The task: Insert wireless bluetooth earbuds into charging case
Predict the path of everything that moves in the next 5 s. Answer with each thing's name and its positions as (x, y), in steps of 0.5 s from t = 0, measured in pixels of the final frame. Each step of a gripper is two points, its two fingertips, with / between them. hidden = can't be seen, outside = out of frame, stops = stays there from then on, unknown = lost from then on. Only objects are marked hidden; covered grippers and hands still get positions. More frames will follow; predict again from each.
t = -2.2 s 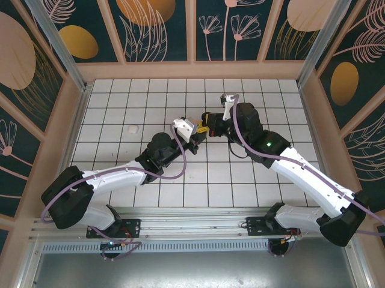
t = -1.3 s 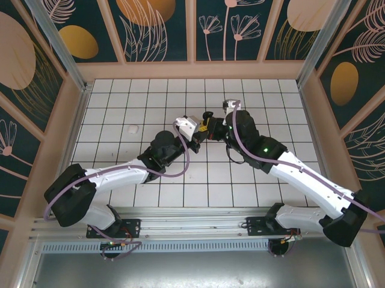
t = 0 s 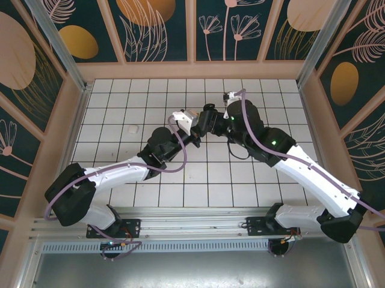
black charging case: (209, 110) (208, 112) (209, 114) (207, 119) (191, 122) stops
black earbud: hidden hidden (206, 113) hidden (185, 124) (186, 125) stops
robot's left gripper: (207, 116)/(209, 117) (207, 116)/(209, 117) (209, 122)/(210, 124) (207, 123)/(208, 125) (186, 127)/(188, 128) (185, 131)/(187, 132) (187, 132)/(189, 134) (188, 131)/(190, 133) stops
robot's right gripper: (202, 115)/(216, 116) (213, 109)/(223, 109) (210, 115)/(215, 115) (210, 116)/(218, 116) (236, 108)/(244, 110) (248, 109)/(253, 111) (249, 110)/(253, 112) (244, 118)/(245, 118) (238, 125)/(238, 126) (243, 111)/(247, 113) (241, 115)/(246, 117)

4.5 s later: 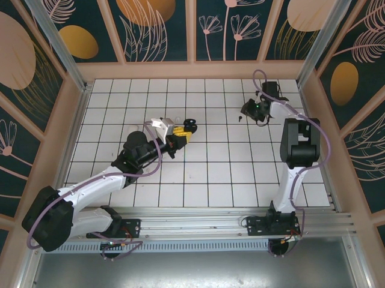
black earbud: (240, 118) (240, 119) (239, 119) (238, 119) (237, 119) (234, 112) hidden hidden hidden hidden hidden
robot's left gripper: (187, 130)/(189, 132) (189, 129)/(191, 131) (189, 129)/(191, 131) (189, 130)/(190, 132) (188, 130)/(190, 131) (188, 130)/(190, 131) (189, 131)/(190, 132) (192, 129)/(194, 130) (193, 126)/(194, 127) stops
robot's right gripper: (243, 111)/(247, 113) (241, 115)/(246, 117) (240, 115)/(245, 117) (238, 116)/(241, 117) (237, 116)/(240, 117) (236, 108)/(239, 108) (229, 103)/(233, 104) (226, 102)/(229, 102) (211, 107)/(215, 107) (201, 111)/(204, 111) (198, 113)/(201, 112)

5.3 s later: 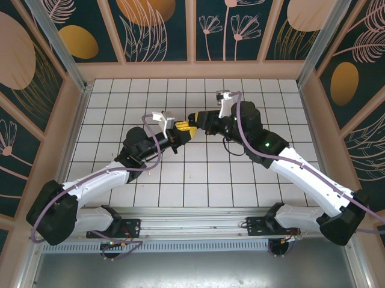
black charging case: (195, 121) (195, 121) (194, 120) (195, 121) (194, 120) (198, 119) (201, 121) (204, 124) (204, 125) (192, 121) (173, 116)
black earbud: (192, 121) (192, 121) (192, 121) (192, 121) (192, 120) (195, 120) (198, 122) (201, 124) hidden hidden hidden
robot's left gripper: (193, 125)/(194, 126) (193, 125)/(194, 126) (193, 124)/(194, 126) (193, 125)/(195, 126) (193, 124)/(194, 126) (195, 122)/(196, 124) (200, 125)/(201, 127) (201, 127)/(202, 129) (202, 128)/(203, 130) (190, 124)/(192, 124) (161, 119)/(163, 118)
robot's right gripper: (197, 113)/(200, 113) (198, 113)/(202, 112) (197, 116)/(201, 115) (198, 117)/(202, 117) (197, 120)/(205, 119) (213, 105)/(225, 105) (209, 111)/(215, 112) (205, 113)/(208, 114) (210, 118)/(212, 117) (216, 120)/(223, 122) (212, 128)/(220, 130)

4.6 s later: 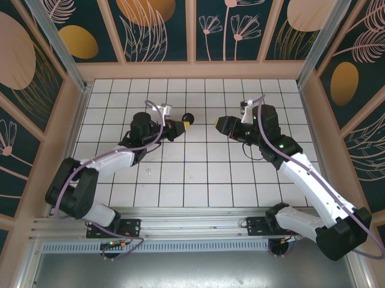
black charging case: (188, 119) (168, 115) (154, 113) (152, 113) (152, 113) (152, 113) (152, 113) (152, 113) hidden hidden (152, 113)
white charging case: hidden hidden (133, 129) (133, 129) (133, 129) (133, 129) hidden hidden (186, 120) (193, 124) (200, 128)
robot's left gripper: (185, 123)/(186, 123) (159, 117)/(161, 116) (156, 117)/(157, 116) (146, 119)/(154, 117) (124, 115)/(140, 112) (124, 128)/(139, 125) (126, 131)/(135, 130) (130, 132)/(138, 131) (175, 115)/(182, 119) (199, 123)/(205, 130) (204, 124)/(209, 132)
robot's right gripper: (216, 123)/(223, 125) (211, 129)/(219, 132) (205, 136)/(214, 139) (206, 135)/(215, 138) (208, 138)/(217, 141) (209, 138)/(218, 140) (209, 137)/(218, 140) (211, 135)/(220, 138) (223, 120)/(232, 123) (218, 118)/(226, 119) (203, 126)/(210, 126)

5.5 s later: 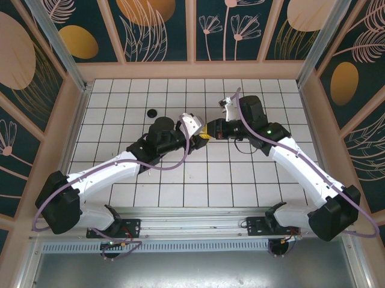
white charging case: (202, 130) (210, 124) (207, 129) (205, 132) (203, 134) (201, 131) (199, 129) (197, 128) (197, 129) (191, 125) (173, 125)
robot's left gripper: (203, 126)/(209, 134) (194, 115)/(204, 128) (199, 126)/(203, 140) (203, 129)/(205, 141) (204, 132)/(205, 140) (205, 134)/(205, 137) (196, 130)/(197, 133) (196, 128)/(197, 130) (195, 131)/(196, 133) (189, 126)/(190, 128) (164, 124)/(167, 125)
robot's right gripper: (205, 128)/(207, 128) (213, 120)/(214, 119) (208, 126)/(209, 125) (206, 131)/(206, 130) (206, 132)/(206, 131) (205, 131)/(209, 125) (205, 129)/(211, 121) (198, 129)/(204, 123) (201, 122)/(208, 117) (204, 118)/(212, 114) (201, 121)/(208, 122)

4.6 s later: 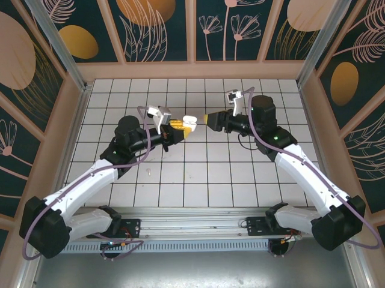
white charging case: (189, 124) (169, 125) (148, 126) (129, 128) (127, 129) (126, 129) (126, 129) (132, 130) (155, 131) (175, 129) (188, 130)
robot's left gripper: (186, 125)/(188, 127) (160, 124)/(162, 126) (138, 129)/(141, 130) (126, 133)/(129, 134) (123, 134)/(127, 135) (123, 134)/(126, 135) (123, 134)/(126, 135) (124, 135)/(128, 136) (147, 133)/(149, 135) (172, 132)/(174, 134) (185, 130)/(187, 132)
robot's right gripper: (205, 116)/(213, 113) (195, 127)/(202, 128) (153, 155)/(161, 154) (141, 166)/(150, 163) (144, 168)/(150, 166) (145, 170)/(150, 168) (146, 171)/(151, 169) (151, 168)/(154, 167) (189, 149)/(192, 148) (210, 126)/(212, 125) (211, 115)/(212, 114)

